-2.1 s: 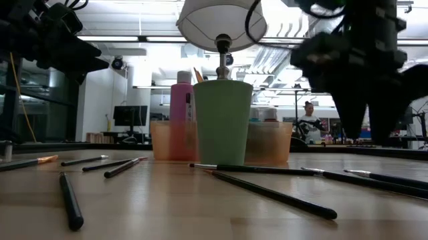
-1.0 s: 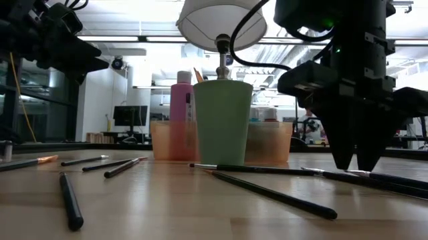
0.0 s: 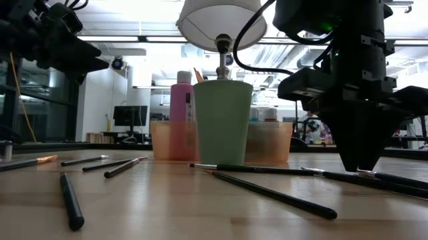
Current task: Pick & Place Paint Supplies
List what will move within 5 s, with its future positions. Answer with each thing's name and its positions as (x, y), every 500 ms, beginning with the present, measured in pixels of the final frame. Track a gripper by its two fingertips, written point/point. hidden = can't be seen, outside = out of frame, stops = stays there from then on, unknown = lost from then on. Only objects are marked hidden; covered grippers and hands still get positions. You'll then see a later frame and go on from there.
black paintbrush with silver ferrule: (395, 179) (396, 179) (398, 179) (330, 101) (252, 26) (215, 41) (223, 77) (222, 88) (222, 100) (222, 107) (222, 107)
robot's right gripper: (358, 178)/(369, 179) (362, 178)/(372, 179) (372, 180)/(373, 180) (316, 97)/(316, 97) outside outside (224, 32)/(224, 32) (225, 46)/(226, 46) (220, 11)/(225, 23) (295, 31)/(302, 51) (309, 73)/(324, 87)

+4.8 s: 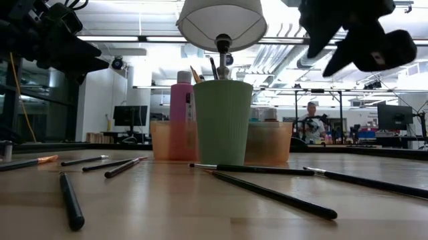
black paintbrush with silver ferrule: (371, 183) (371, 183) (371, 183) (371, 183) (369, 184) (366, 187) (364, 187) (364, 186) (369, 185) (386, 175) (353, 133)
robot's right gripper: (313, 56)/(325, 72) (301, 90)/(316, 102) (306, 138)/(320, 145) (303, 159)/(317, 163) (323, 169)/(336, 171) (349, 175)/(363, 177) (339, 174)/(355, 176) (328, 172)/(345, 175) (335, 174)/(340, 174) (337, 172)/(338, 172) (304, 103)/(305, 103)

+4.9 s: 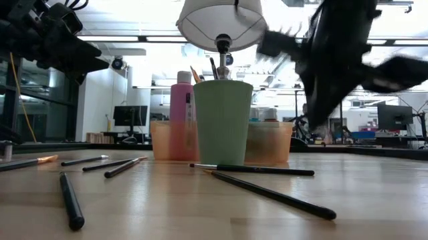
black paintbrush with silver ferrule: (222, 107) (222, 107) (222, 107) (222, 107) (216, 110) stops
black paintbrush with silver ferrule: (366, 143) (299, 92) (232, 42) (214, 53) (219, 96) (219, 107) (218, 110) stops
robot's right gripper: (313, 125)/(313, 125) (262, 9)/(262, 9) outside outside (212, 18)/(213, 20) (223, 4)/(229, 22) (280, 47)/(281, 62) (297, 58)/(298, 84) (307, 26)/(300, 52) (342, 44)/(332, 62) (359, 47)/(346, 64)

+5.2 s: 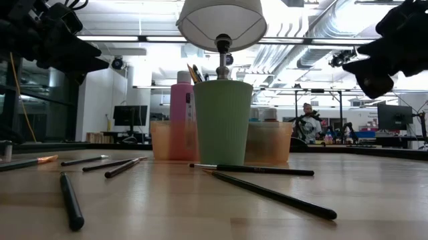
robot's left gripper: (111, 51)/(105, 40) (111, 51)/(105, 40) (111, 51)/(105, 40) (111, 51)/(105, 40) (111, 51)/(105, 40) (112, 50)/(105, 38) (108, 75)/(111, 61) (109, 99)/(123, 93) (106, 125)/(123, 123) (102, 138)/(120, 138) (98, 145)/(114, 145)
robot's right gripper: (357, 49)/(344, 64) (351, 47)/(341, 59) (339, 50)/(333, 59) (336, 56)/(331, 65) stops

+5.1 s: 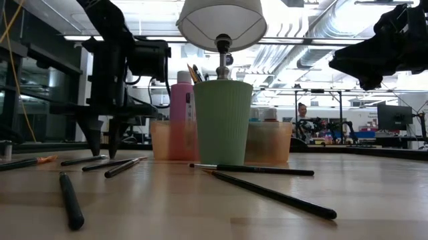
slim black paintbrush: (84, 161) (74, 157) (75, 150) (94, 111) (140, 57) (192, 32) (227, 46) (233, 71) (233, 90) (234, 110) (234, 114)
robot's left gripper: (100, 145)/(113, 145) (106, 145)/(108, 145) (107, 143)/(107, 143) (122, 95)/(122, 95) (173, 14)/(173, 14) outside outside (248, 22)/(248, 22) (245, 36)/(245, 32) (228, 2)/outside (132, 48)/(136, 39)

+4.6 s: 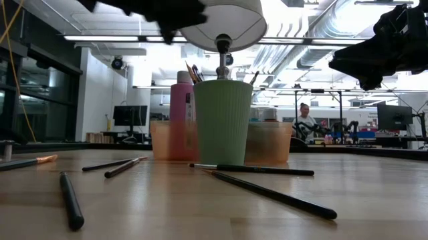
black paintbrush with wide silver ferrule: hidden hidden hidden hidden hidden (2, 160) (2, 161) (5, 155) (9, 145) (35, 109) (112, 66)
robot's left gripper: (213, 6)/outside (106, 59)/(111, 51) (26, 83)/(38, 80) (0, 117)/(18, 115) outside/(12, 136) outside/(9, 147) outside outside outside (67, 92)/(67, 92) outside

